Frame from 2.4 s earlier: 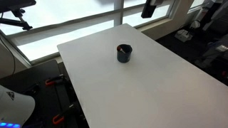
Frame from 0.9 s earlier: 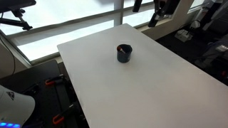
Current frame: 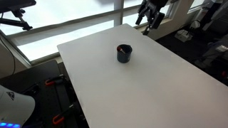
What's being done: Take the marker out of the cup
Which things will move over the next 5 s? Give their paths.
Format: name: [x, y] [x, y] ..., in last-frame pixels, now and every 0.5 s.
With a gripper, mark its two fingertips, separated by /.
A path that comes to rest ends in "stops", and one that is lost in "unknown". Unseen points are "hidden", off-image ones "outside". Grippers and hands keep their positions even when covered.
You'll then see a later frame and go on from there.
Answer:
gripper: [145, 35]/[138, 25] [143, 40]/[136, 30] [138, 44]/[130, 37] [138, 42]/[129, 36] [138, 44]/[129, 38] [134, 49]/[127, 42] [132, 48]/[127, 43] [132, 48]/[127, 43] [130, 48]/[126, 44] [125, 51]/[119, 45] [124, 53]/[118, 47]

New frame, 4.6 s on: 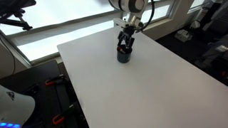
gripper: [125, 51]/[119, 46] [125, 53]/[119, 47] [125, 53]/[119, 47] [126, 45]/[119, 40] [122, 44]/[116, 39] [125, 50]/[120, 42] [125, 53]/[122, 47] [125, 54]/[122, 47] [124, 52]/[122, 48] [124, 53]/[121, 47] [123, 52]/[120, 46]

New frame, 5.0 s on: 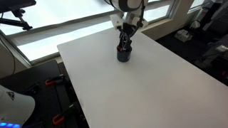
brush-like marker with red tip: [123, 51] [123, 51] [123, 51] [123, 50] [123, 50] [122, 50] [122, 50] [122, 51] [124, 50] [127, 50] [131, 54]
gripper: [123, 52]/[120, 46] [125, 51]/[122, 45] [128, 52]/[125, 47] [128, 50]/[125, 45] [125, 50]/[121, 45] [123, 50]/[121, 47] [122, 52]/[119, 50] [121, 54]/[120, 52] [124, 52]/[122, 51] [126, 48]/[124, 47] [130, 41]/[128, 40]

